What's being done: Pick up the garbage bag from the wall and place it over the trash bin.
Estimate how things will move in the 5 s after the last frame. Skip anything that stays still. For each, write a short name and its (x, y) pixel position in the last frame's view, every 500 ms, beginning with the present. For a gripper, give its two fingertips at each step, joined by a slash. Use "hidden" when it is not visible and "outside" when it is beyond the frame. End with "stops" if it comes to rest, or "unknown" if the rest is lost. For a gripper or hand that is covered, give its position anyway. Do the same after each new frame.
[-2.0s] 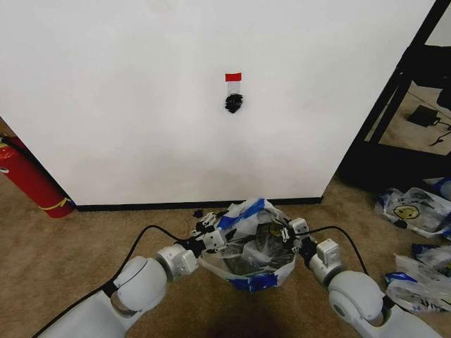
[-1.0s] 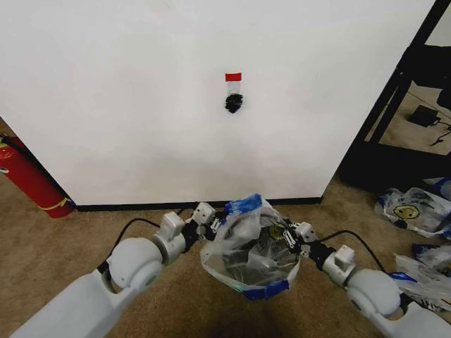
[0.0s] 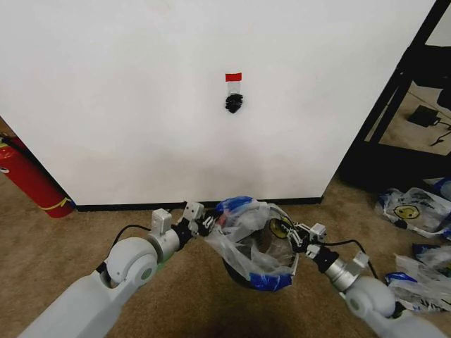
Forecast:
translucent garbage bag with blue handles: (254, 243) (251, 230) (244, 225) (259, 220) (264, 216) (269, 211) (269, 210) (270, 209) (263, 214) (259, 216) (258, 220)
red trash bin with black rim: (259, 247) (253, 237) (247, 230) (261, 224) (267, 219) (272, 215) (272, 214) (273, 211) (267, 215) (263, 218) (262, 220)
robot's left gripper: (216, 211)/(220, 213) (184, 204)/(204, 204) (201, 243)/(230, 238) (214, 253)/(242, 247) (231, 255)/(258, 247) (242, 256)/(264, 249) (250, 250)/(257, 247) (253, 251)/(253, 251) (228, 245)/(228, 245) (205, 240)/(205, 239) (184, 227)/(197, 229)
robot's right gripper: (278, 216)/(278, 216) (281, 220)/(281, 220) (276, 216)/(275, 216) (293, 206)/(293, 206) (302, 201)/(302, 201) (301, 198)/(301, 199) (300, 199)/(300, 199) (303, 197)/(303, 197) (295, 206)/(295, 206) (289, 211)/(289, 211) (290, 207)/(290, 207)

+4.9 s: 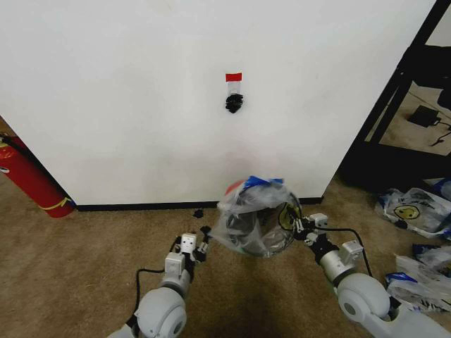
translucent garbage bag with blue handles: (256, 218) (262, 230) (266, 238) (265, 239) (261, 241) (255, 249) (252, 248) (245, 234) (245, 233) (238, 236) (230, 235)
red trash bin with black rim: (261, 218) (264, 228) (265, 235) (265, 235) (260, 237) (254, 250) (251, 252) (248, 239) (247, 237) (240, 240) (232, 239)
robot's left gripper: (193, 233)/(203, 235) (179, 214)/(203, 220) (203, 194)/(229, 206) (213, 210)/(234, 232) (208, 205)/(230, 224) (193, 201)/(216, 215) (186, 207)/(209, 219) (167, 198)/(193, 204) (198, 217)/(225, 217) (235, 237)/(242, 239) (229, 242)/(229, 242)
robot's right gripper: (290, 207)/(289, 207) (288, 209)/(287, 209) (288, 215)/(288, 216) (287, 215)/(287, 215) (282, 216)/(282, 216) (277, 224)/(277, 224) (274, 224)/(274, 225) (275, 221)/(275, 221) (273, 216)/(273, 216) (262, 217)/(262, 217) (252, 215)/(252, 215)

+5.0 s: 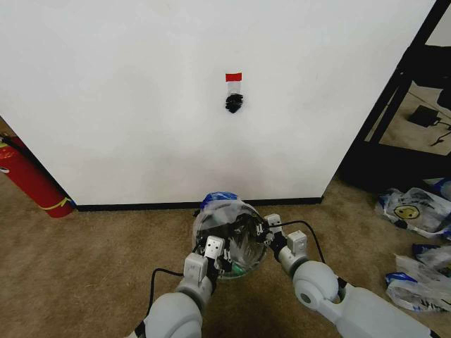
translucent garbage bag with blue handles: (230, 235) (222, 233) (216, 232) (219, 235) (216, 236) stops
red trash bin with black rim: (232, 239) (224, 237) (218, 236) (221, 239) (220, 241) (222, 245) (220, 246) (219, 245) (217, 243) stops
robot's left gripper: (229, 242)/(229, 242) (230, 234)/(230, 234) (224, 232)/(225, 232) (216, 226)/(216, 226) (211, 232)/(212, 232) (208, 223)/(208, 224) (205, 234)/(205, 234) (211, 226)/(211, 226) (217, 235)/(218, 235) (211, 227)/(211, 227) (226, 236)/(228, 237)
robot's right gripper: (252, 215)/(252, 215) (242, 215)/(242, 215) (241, 214)/(241, 214) (243, 217)/(243, 217) (245, 214)/(245, 214) (246, 221)/(246, 221) (246, 217)/(246, 217) (241, 220)/(241, 221) (243, 215)/(243, 215) (247, 221)/(247, 221) (246, 219)/(245, 219)

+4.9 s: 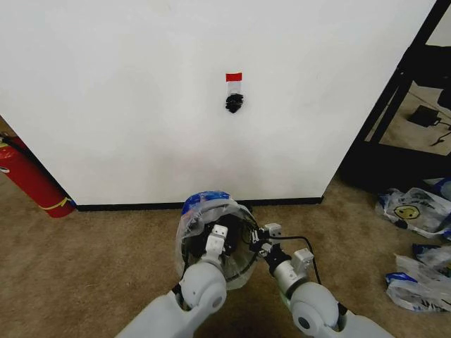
translucent garbage bag with blue handles: (216, 240) (215, 235) (223, 223) (232, 220) (232, 220) (233, 220) (233, 220) (231, 218) (229, 220) (224, 225) (220, 235)
red trash bin with black rim: (220, 242) (218, 237) (228, 223) (238, 219) (238, 220) (237, 220) (236, 220) (236, 219) (234, 221) (229, 225) (225, 234)
robot's left gripper: (221, 235)/(221, 235) (212, 235)/(225, 239) (176, 220)/(207, 231) (170, 232)/(195, 249) (175, 233)/(198, 253) (172, 233)/(192, 254) (187, 236)/(202, 252) (192, 239)/(196, 244) (186, 236)/(186, 236) (194, 238)/(194, 238) (147, 239)/(158, 247)
robot's right gripper: (246, 219)/(246, 219) (245, 216)/(245, 216) (253, 210)/(253, 210) (264, 208)/(264, 208) (263, 207)/(263, 207) (264, 207)/(264, 207) (263, 207)/(263, 207) (263, 206)/(263, 206) (262, 207)/(262, 207) (255, 212)/(255, 212) (250, 225)/(250, 225)

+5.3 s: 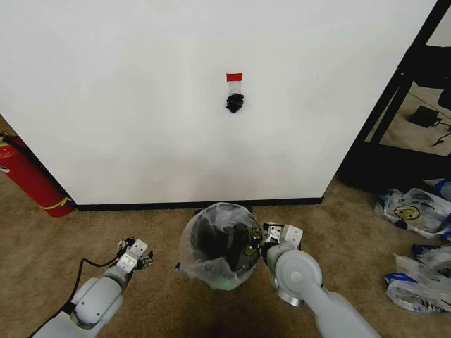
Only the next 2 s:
robot's left gripper: (132, 240)/(151, 252) (134, 244)/(155, 257) (133, 228)/(157, 239) (116, 175)/(150, 175) (112, 184)/(145, 181)
robot's right gripper: (254, 238)/(254, 238) (258, 241)/(254, 239) (271, 224)/(253, 219) (298, 205)/(267, 212) (364, 209)/(326, 209)

